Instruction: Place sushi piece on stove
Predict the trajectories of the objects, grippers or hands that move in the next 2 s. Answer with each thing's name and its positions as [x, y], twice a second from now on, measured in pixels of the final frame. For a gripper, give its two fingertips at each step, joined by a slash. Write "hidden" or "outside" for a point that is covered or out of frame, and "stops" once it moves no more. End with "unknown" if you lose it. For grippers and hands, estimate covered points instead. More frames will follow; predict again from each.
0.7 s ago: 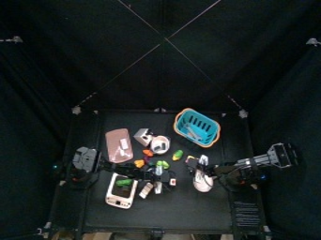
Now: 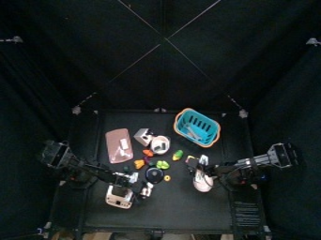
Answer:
sushi piece with red centre: [145, 192] [131, 195] [120, 194] [117, 191] [116, 190]
robot's left gripper: [150, 187]/[147, 198] [134, 192]/[130, 202] [120, 192]/[116, 202] [119, 185]/[116, 194] [119, 184]/[116, 194]

